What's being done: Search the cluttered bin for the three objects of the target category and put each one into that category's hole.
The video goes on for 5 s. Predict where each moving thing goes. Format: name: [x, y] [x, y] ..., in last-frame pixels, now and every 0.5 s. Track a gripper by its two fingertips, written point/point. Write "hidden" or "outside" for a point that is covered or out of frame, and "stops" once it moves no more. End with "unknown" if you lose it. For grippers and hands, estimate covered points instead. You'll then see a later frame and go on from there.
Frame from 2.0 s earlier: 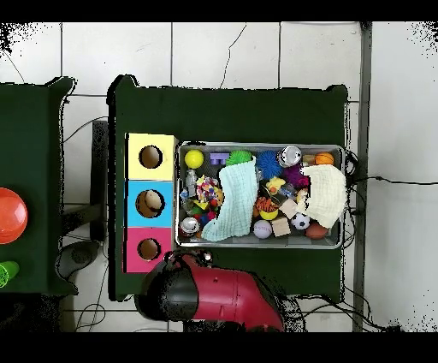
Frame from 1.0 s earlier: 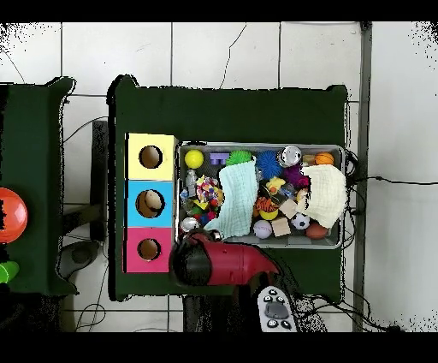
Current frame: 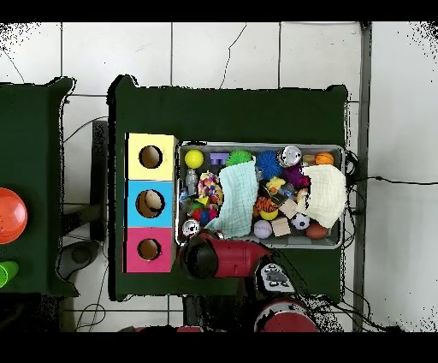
silver-topped can: [191, 227] [193, 225] [194, 221] [195, 215] [196, 212] hidden hidden [196, 209] stops
gripper: [202, 234]/[215, 232] [198, 234]/[211, 231] [196, 232]/[208, 229] [198, 224]/[210, 221] [200, 214]/[213, 211] [204, 207]/[217, 204] [207, 198]/[221, 196] [209, 179]/[223, 177] [208, 169]/[222, 167] [206, 172]/[219, 170] [205, 169]/[218, 166]

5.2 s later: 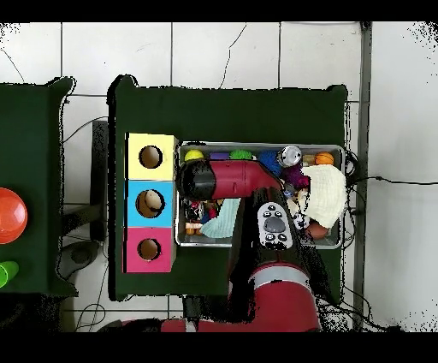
gripper: [204, 168]/[217, 165] [203, 174]/[216, 171] [203, 178]/[215, 175] [204, 177]/[214, 175] [208, 178]/[208, 178] [207, 178]/[207, 178] [206, 179]/[206, 179] [208, 179]/[208, 179] [201, 162]/[201, 162] [179, 138]/[179, 138] [149, 126]/[149, 126]

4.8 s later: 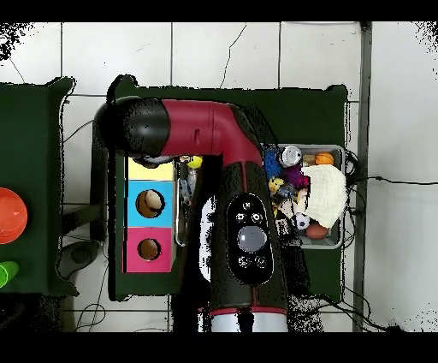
multicolored pom-pom ball: hidden hidden [140, 125] [140, 137] [146, 150] [150, 154] [151, 158] [152, 161] stops
gripper: [164, 130]/[164, 130] [140, 120]/[140, 120] [135, 115]/[135, 115] [134, 131]/[134, 131] [141, 146]/[141, 146] [145, 145]/[145, 145] [151, 153]/[151, 153] [153, 160]/[153, 160] [153, 161]/[153, 161] [153, 161]/[153, 161] [149, 160]/[163, 159]

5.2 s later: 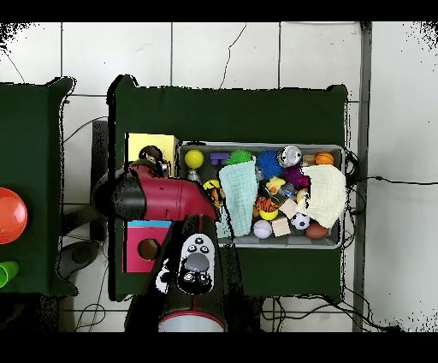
multicolored pom-pom ball: [152, 162] [151, 160] [151, 159] [149, 157] [146, 153] hidden hidden [150, 151] [150, 153] stops
green plastic cup: [5, 273] [5, 273] [5, 273] [5, 273] [5, 274] [5, 278] [4, 284] [6, 288] [4, 279] [1, 263] hidden
gripper: [149, 160]/[163, 159] [147, 159]/[162, 158] [139, 161]/[154, 160] [133, 160]/[148, 158] [132, 148]/[148, 146] [137, 142]/[153, 141] [140, 142]/[156, 141] [147, 142]/[155, 142] [149, 146]/[149, 146] [150, 160]/[150, 160] [156, 168]/[156, 168]

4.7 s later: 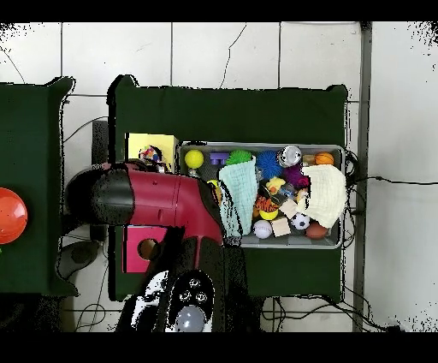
gripper: [153, 167]/[153, 167] [158, 167]/[158, 167] [159, 168]/[159, 168] [158, 166]/[158, 166] [157, 165]/[157, 165] [153, 169]/[153, 169] [152, 165]/[152, 165] [149, 164]/[149, 164] [150, 161]/[150, 161] [153, 160]/[153, 160] [156, 158]/[156, 158]

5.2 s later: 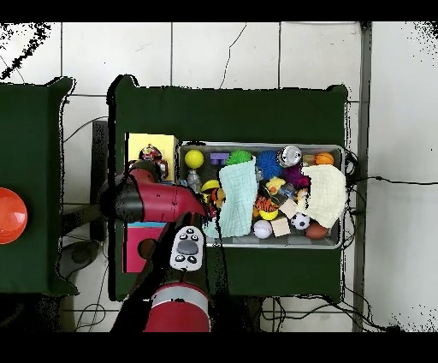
gripper: [156, 156]/[156, 156] [154, 151]/[154, 151] [154, 148]/[154, 148] [154, 151]/[154, 151] [158, 159]/[158, 159] [159, 165]/[159, 165] [161, 164]/[161, 164] [160, 163]/[160, 163] [161, 162]/[161, 162] [158, 155]/[158, 155] [153, 143]/[153, 143]

